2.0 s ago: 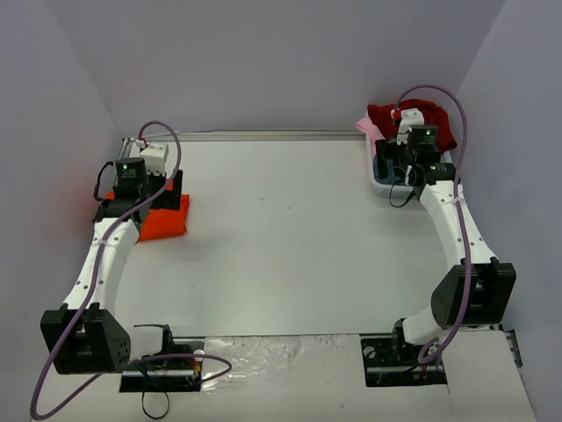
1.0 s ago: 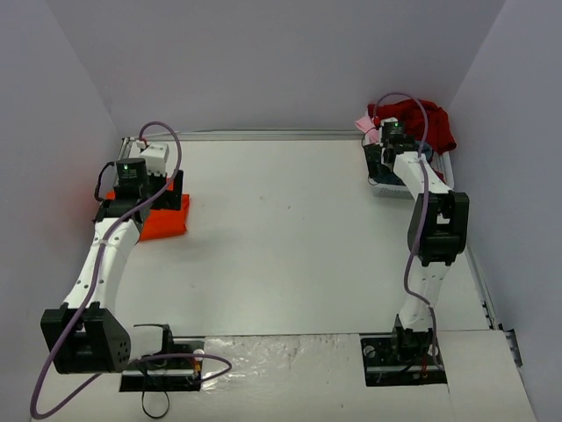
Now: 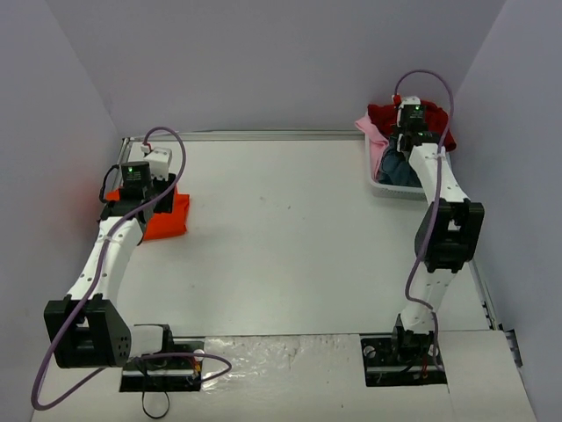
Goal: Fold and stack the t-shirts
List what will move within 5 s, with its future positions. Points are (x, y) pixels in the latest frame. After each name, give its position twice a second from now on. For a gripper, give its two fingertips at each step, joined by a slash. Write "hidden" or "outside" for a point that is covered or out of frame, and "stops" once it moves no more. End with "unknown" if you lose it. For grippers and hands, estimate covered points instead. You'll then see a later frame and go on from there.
teal t-shirt: (400, 167) (373, 188) (346, 210) (323, 228) (323, 228) (323, 228) (323, 227) (323, 223) (321, 220) (320, 222) (331, 230)
left gripper: (157, 174)/(173, 175) (154, 174)/(176, 176) (150, 175)/(179, 176) (148, 175)/(182, 177) stops
right gripper: (398, 136)/(401, 136) (376, 143)/(389, 138) (354, 150)/(377, 141) (338, 155)/(368, 143) (348, 152)/(375, 143) (359, 161)/(374, 157) (365, 163)/(369, 162) (351, 156)/(354, 154) (323, 153)/(326, 151) (346, 149)/(350, 146) (355, 153)/(358, 149)

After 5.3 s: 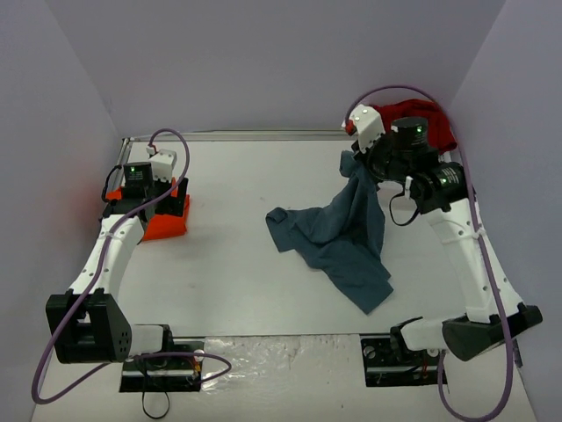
teal t-shirt: (340, 236) (332, 244) (302, 254) stops
left gripper: (149, 176)/(185, 178) (149, 176)/(185, 178) (150, 177)/(185, 180) (153, 177)/(188, 180) (152, 177)/(187, 180) (137, 179)/(171, 179) (143, 191)/(167, 191) (150, 203)/(164, 203) (146, 214)/(156, 213) (142, 223)/(148, 222) (142, 219)/(146, 218)
right gripper: (356, 156)/(359, 153) (293, 174)/(297, 171) (252, 200)/(275, 184) (249, 206)/(271, 191) (245, 214)/(266, 200) (240, 229)/(259, 220) (255, 223)/(268, 217) (270, 217)/(277, 214) (278, 214)/(282, 213) stops

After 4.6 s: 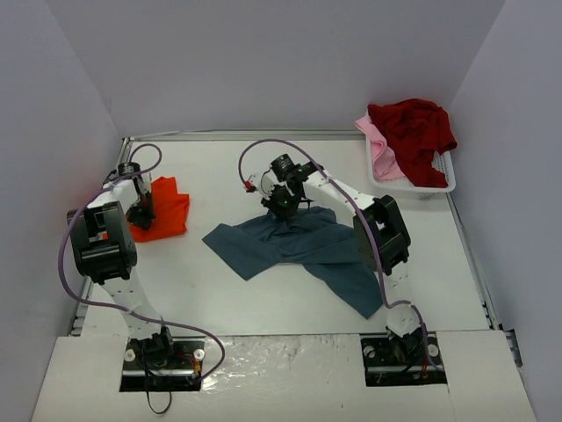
teal t-shirt: (301, 250) (301, 250) (301, 250) (301, 250) (301, 250) (301, 250) (301, 250) (304, 247) (318, 222) (332, 222) (336, 223)
folded orange t-shirt: (147, 212) (144, 207) (140, 200) (140, 190) (140, 181) stops
left gripper: (143, 224)/(148, 223) (142, 218)/(146, 217) (140, 210)/(143, 209) (141, 200)/(144, 199) (142, 191)/(146, 190) (145, 185)/(148, 185) (136, 169)/(145, 169) (115, 147)/(149, 144) (145, 165)/(178, 166) (197, 172)/(225, 180) (262, 184)/(284, 198)
right gripper: (278, 216)/(283, 215) (279, 217)/(284, 215) (280, 218)/(284, 216) (280, 219)/(284, 217) (280, 220)/(284, 218) (280, 220)/(284, 218) (280, 220)/(284, 218) (284, 213)/(288, 211) (307, 149)/(311, 146) (333, 148)/(337, 146) (342, 151)/(346, 149)

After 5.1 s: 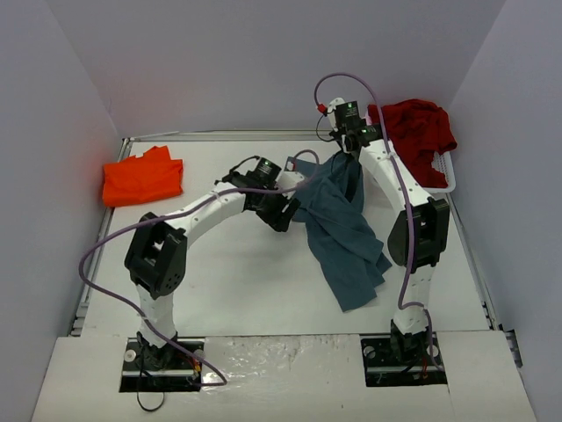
left gripper: (276, 186)/(297, 201) (334, 237)/(343, 256) (347, 261)/(351, 277) (348, 266)/(351, 278) (323, 252)/(325, 260) (281, 227)/(283, 232) (318, 242)/(322, 257) (347, 263)/(351, 281) (350, 274)/(354, 290) (350, 277)/(352, 287) (331, 269)/(333, 272)
right gripper: (343, 152)/(347, 150) (353, 156)/(356, 155) (352, 162)/(356, 160) (353, 165)/(356, 163) (354, 168)/(357, 166) (355, 170)/(358, 168) stops

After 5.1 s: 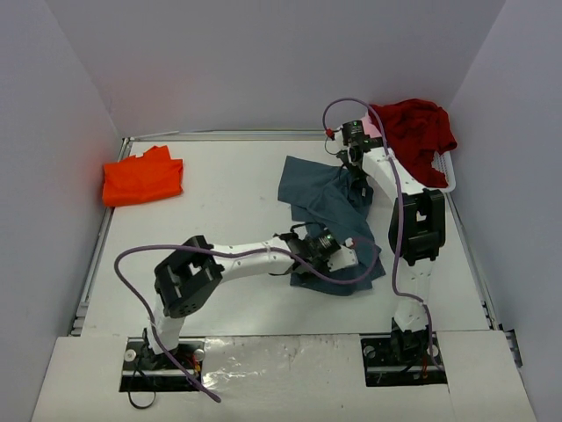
teal t-shirt: (334, 224) (310, 222) (285, 216) (281, 217) (275, 214) stops
left gripper: (321, 263)/(323, 266) (265, 239)/(268, 242) (218, 226)/(222, 228) (206, 221)/(210, 223) (185, 209)/(188, 211) (179, 208)/(201, 206) (221, 204)/(245, 217) (237, 240)/(263, 250) (243, 260)/(269, 266) (244, 264)/(268, 267) (248, 265)/(261, 266)
right gripper: (355, 173)/(358, 171) (351, 183)/(355, 181) (356, 191)/(360, 188) (363, 201)/(366, 199) (370, 200)/(374, 198) stops

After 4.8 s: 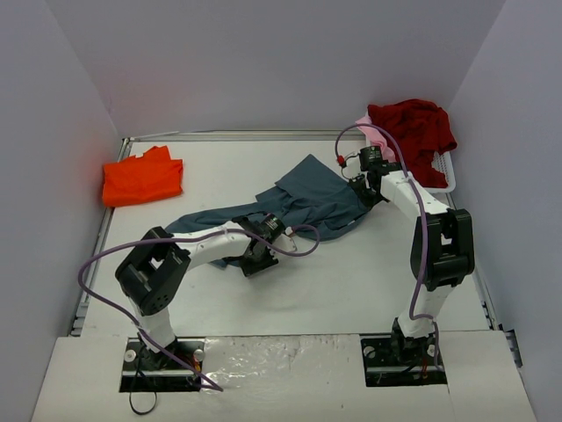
left gripper: (246, 266)/(267, 266) (250, 264)/(255, 265) (201, 205)/(205, 206) (178, 197)/(181, 199) (173, 207)/(176, 209) (174, 215)/(177, 217) (175, 218)/(179, 220) stops
right gripper: (367, 203)/(371, 200) (367, 204)/(371, 201) (366, 202)/(370, 199) (363, 187)/(366, 184) (353, 195)/(366, 188) (344, 199)/(364, 189) (339, 195)/(359, 186) (335, 198)/(355, 189) (333, 185)/(352, 177) (331, 179)/(350, 172) (333, 181)/(344, 176)

